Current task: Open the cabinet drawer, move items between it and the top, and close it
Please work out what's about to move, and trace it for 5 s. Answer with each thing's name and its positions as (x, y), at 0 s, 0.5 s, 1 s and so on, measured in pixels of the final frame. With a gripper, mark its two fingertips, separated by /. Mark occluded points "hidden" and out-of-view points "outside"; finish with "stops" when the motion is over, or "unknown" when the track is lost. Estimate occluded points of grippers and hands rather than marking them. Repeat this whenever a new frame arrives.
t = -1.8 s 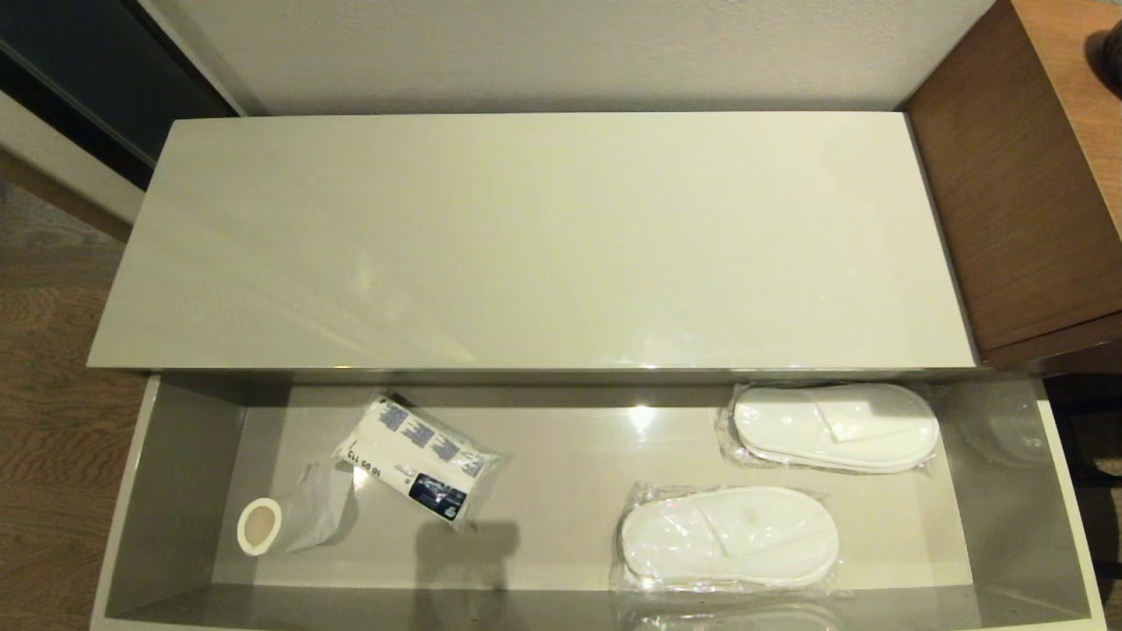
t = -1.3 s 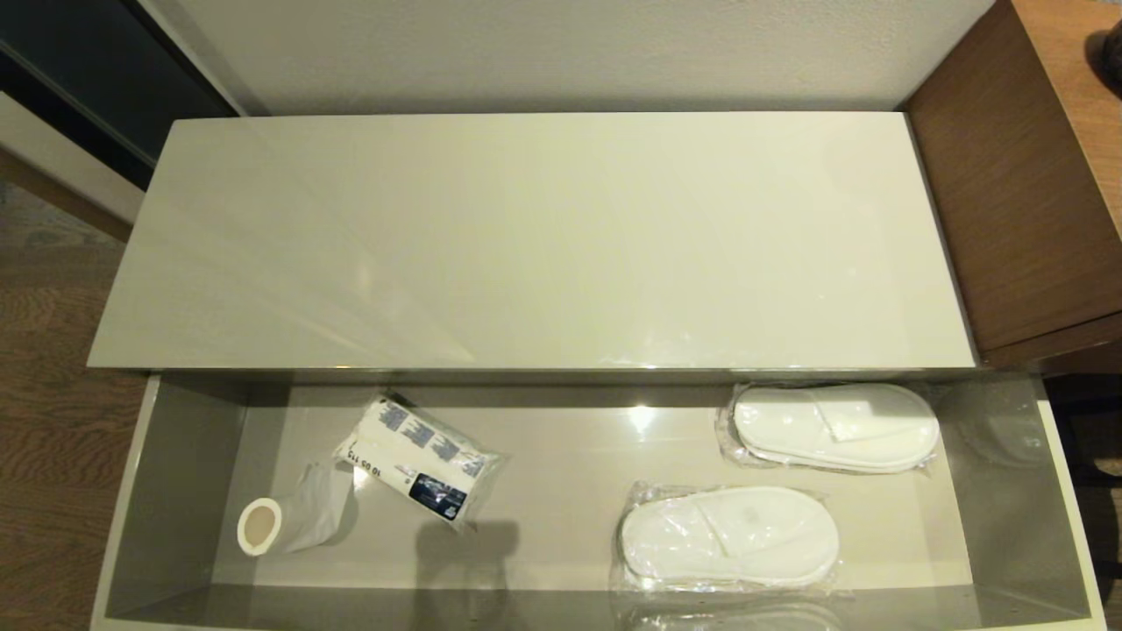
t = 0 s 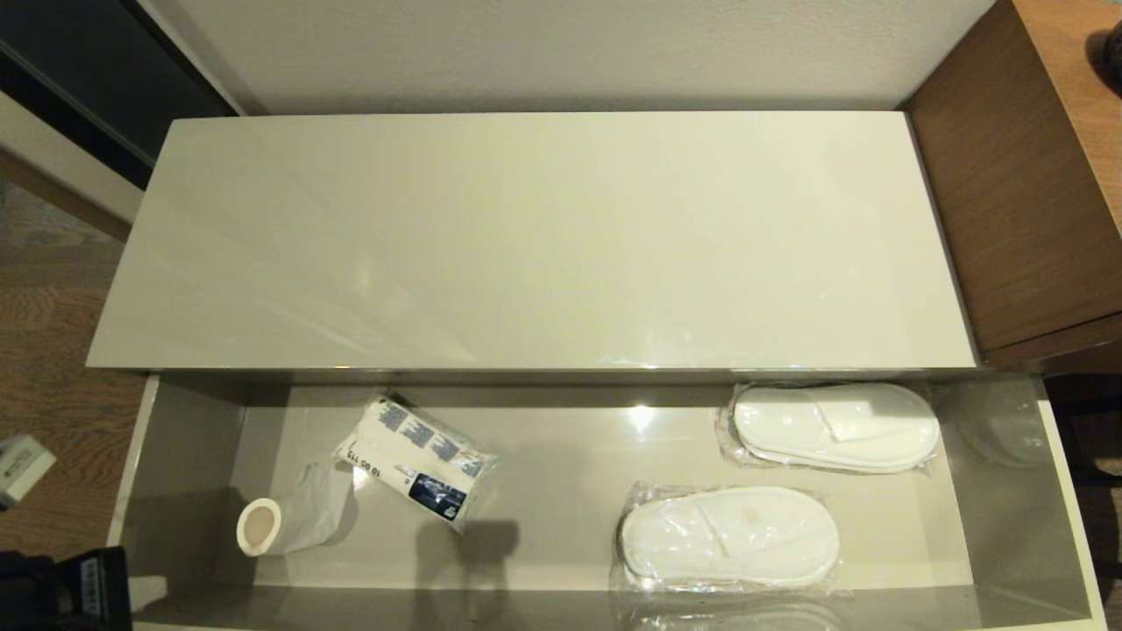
robot's left gripper: (159, 563)/(164, 561) (185, 542)/(189, 540) (187, 556)/(252, 511) (214, 538)/(290, 478) (224, 522)/(303, 459) (225, 488)/(302, 425) (220, 471)/(297, 407) (211, 474)/(288, 409) (214, 479)/(288, 409) (205, 503)/(279, 426) (213, 506)/(282, 427)

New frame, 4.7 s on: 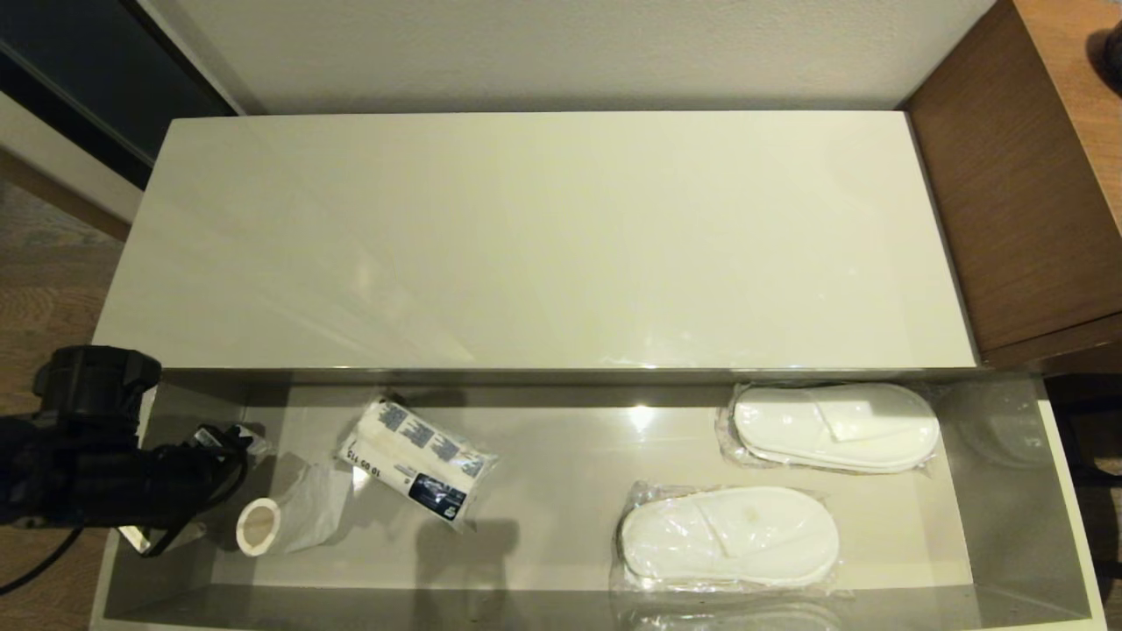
white toilet paper roll: (291, 515) (291, 515) (291, 515) (291, 515) (291, 515) (291, 515) (291, 516) (289, 520) (292, 531) (293, 538) (293, 543)
robot's left gripper: (208, 506)/(280, 427) (215, 511)/(282, 431) (215, 512)/(282, 433) (206, 507)/(272, 430) (213, 514)/(277, 438) (220, 528)/(284, 452) (224, 546)/(288, 469) (229, 556)/(291, 479) (233, 573)/(302, 498) (240, 579)/(309, 506) (246, 577)/(311, 513)

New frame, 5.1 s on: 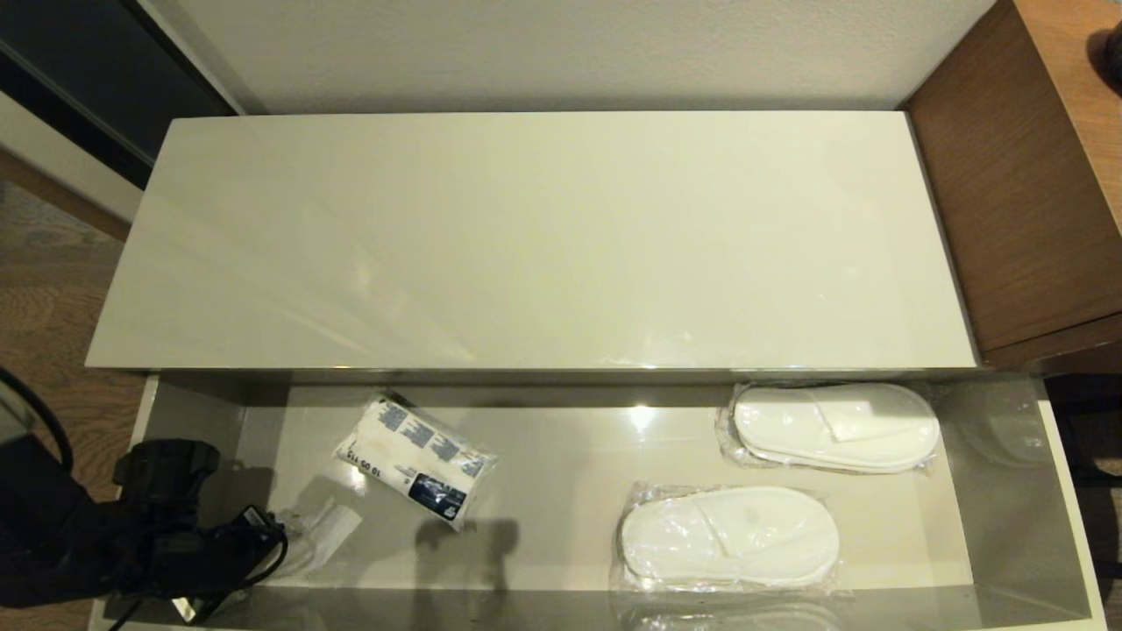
white toilet paper roll: (293, 543) (287, 542) (286, 538) (287, 534) (287, 529) (291, 526) (300, 520) (311, 510) stops
robot's left gripper: (250, 573)/(308, 515) (282, 535)/(285, 532) (284, 528)/(287, 525) (285, 520)/(287, 517) (287, 517)/(290, 514) (291, 514)/(293, 512) (291, 519)/(296, 513) (271, 534)/(315, 491) (263, 542)/(322, 483) (250, 541)/(319, 480) (214, 521)/(295, 468)

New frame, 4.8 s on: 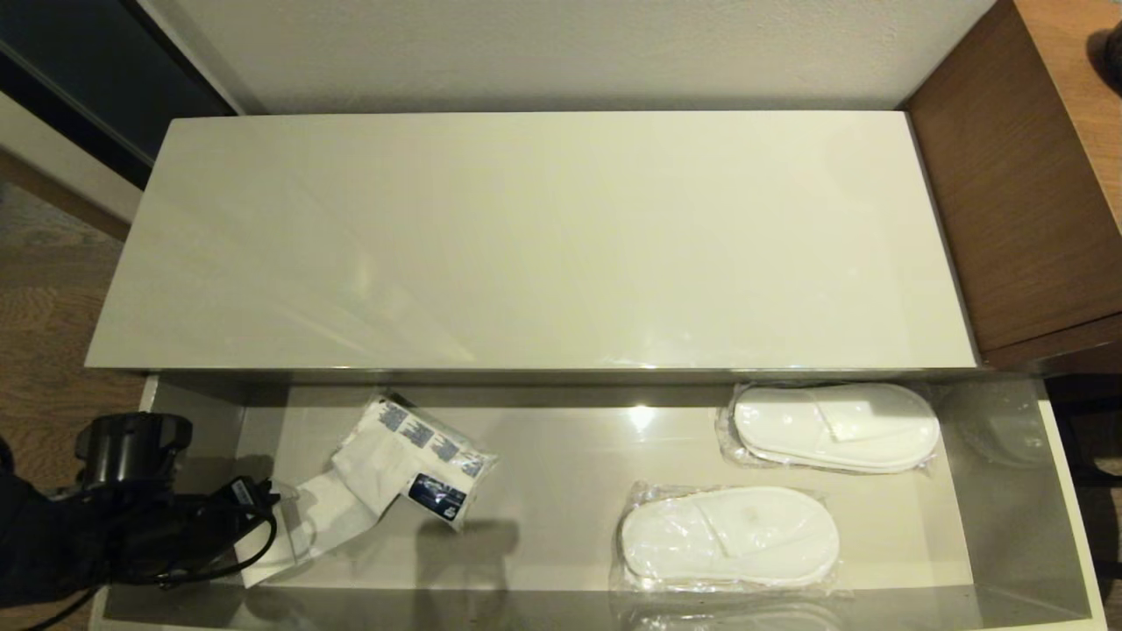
robot's left gripper: (224, 532)/(303, 476) (205, 503)/(285, 451) (204, 491)/(282, 443) (210, 496)/(286, 449) (213, 508)/(284, 452) (213, 521)/(283, 457) (239, 538)/(306, 473) (243, 545)/(309, 479) (241, 535)/(305, 469) (235, 524)/(298, 459) (229, 519)/(292, 454)

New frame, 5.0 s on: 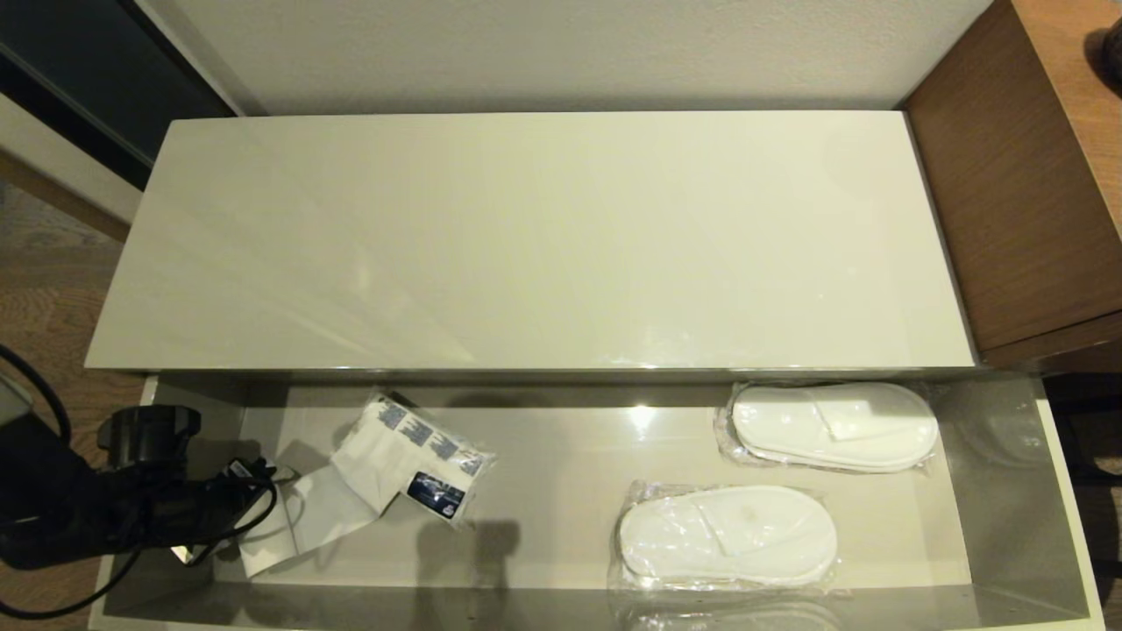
robot's left gripper: (229, 519)/(292, 454) (228, 525)/(290, 459) (232, 533)/(290, 462) (240, 536)/(295, 463) (253, 536)/(313, 468) (241, 549)/(307, 482) (242, 566)/(312, 501) (246, 569)/(317, 505) (248, 561)/(318, 498) (251, 536)/(319, 475) (262, 515)/(306, 475)

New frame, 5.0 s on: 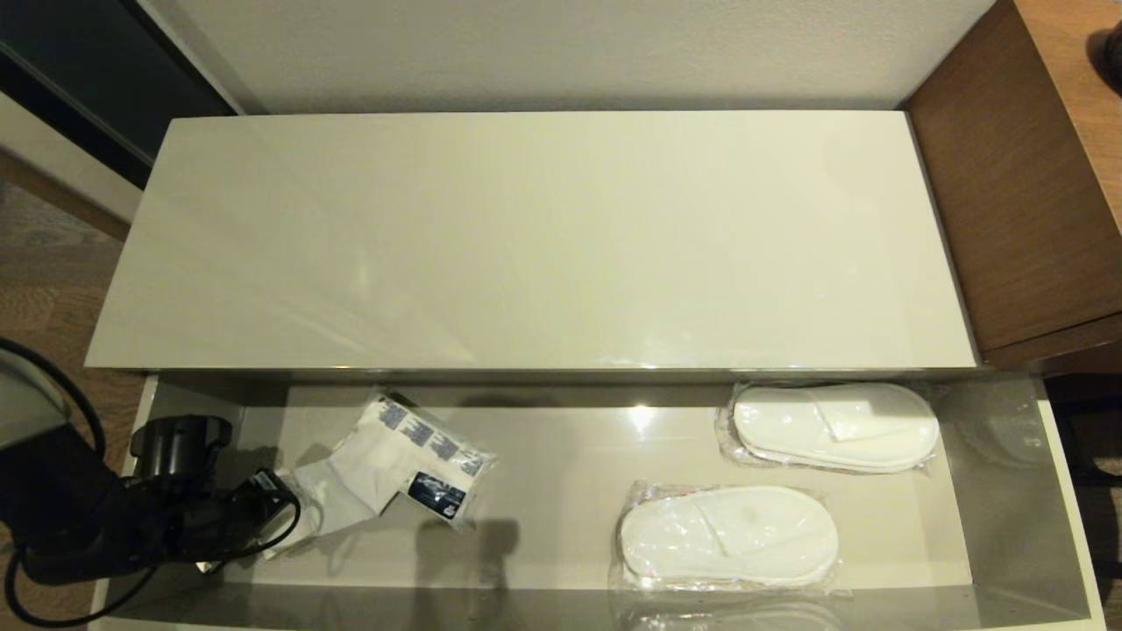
robot's left gripper: (262, 515)/(306, 475) (280, 492)/(286, 487) (280, 491)/(285, 487) (280, 492)/(284, 488) (267, 477)/(270, 474) (207, 469)/(210, 466) (155, 421)/(158, 418) (181, 376)/(184, 374) (203, 462)/(207, 459) (228, 515)/(232, 512) (247, 522)/(251, 519)

